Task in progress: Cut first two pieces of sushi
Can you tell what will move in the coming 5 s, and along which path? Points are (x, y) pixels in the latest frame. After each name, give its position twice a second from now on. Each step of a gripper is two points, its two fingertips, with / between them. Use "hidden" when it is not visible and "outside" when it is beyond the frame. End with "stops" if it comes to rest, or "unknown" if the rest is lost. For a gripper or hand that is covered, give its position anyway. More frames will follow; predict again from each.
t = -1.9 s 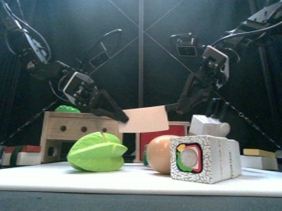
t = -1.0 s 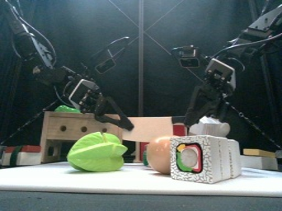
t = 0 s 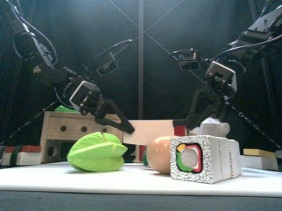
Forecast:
wooden toy cleaver with black handle: (154, 131) (154, 129) (154, 126) (154, 129) (154, 131) (155, 132) (155, 133) (155, 134) (155, 141) (153, 145) (153, 146)
left gripper: (133, 131)/(131, 130) (134, 129)/(132, 128) (134, 127)/(132, 126) (133, 130)/(132, 129) (134, 132)/(132, 130) (134, 132)/(132, 131) (134, 133)/(132, 132) (134, 135)/(132, 134) (133, 141)/(131, 140) (132, 146)/(130, 145) (131, 148)/(130, 147)
right gripper: (189, 128)/(187, 125) (188, 124)/(186, 121) (187, 120)/(185, 118) (188, 125)/(186, 122) (189, 127)/(187, 124) (190, 128)/(188, 125) (190, 129)/(189, 125) (191, 130)/(189, 127) (192, 136)/(190, 133) (191, 140)/(190, 137) (191, 140)/(189, 138)

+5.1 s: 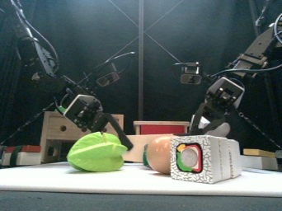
wooden toy cleaver with black handle: (153, 146) (153, 148) (152, 149) (152, 147) (152, 143) (151, 127) (152, 124) (153, 128) stops
left gripper: (131, 148)/(130, 147) (131, 149)/(129, 148) (131, 151)/(129, 149) (131, 149)/(129, 147) (130, 145)/(128, 144) (130, 129)/(128, 127) (130, 125)/(128, 123) (130, 129)/(128, 127) stops
right gripper: (191, 140)/(189, 137) (192, 142)/(190, 139) (192, 144)/(191, 141) (192, 142)/(190, 140) (190, 138)/(188, 135) (187, 122)/(185, 119) (191, 121)/(189, 118) (192, 125)/(190, 122) (193, 129)/(192, 126) (193, 127)/(192, 124) (193, 125)/(191, 122)

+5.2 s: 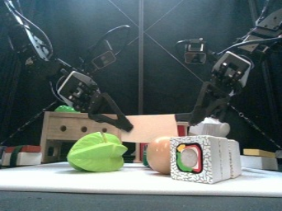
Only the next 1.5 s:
wooden toy cleaver with black handle: (154, 128) (155, 134) (156, 144) (156, 149)
left gripper: (131, 129)/(130, 128) (132, 136)/(130, 135) (132, 146)/(131, 145) (133, 151)/(131, 149)
right gripper: (193, 124)/(191, 121) (194, 130)/(192, 126) (198, 141)/(196, 138) (200, 147)/(197, 144)

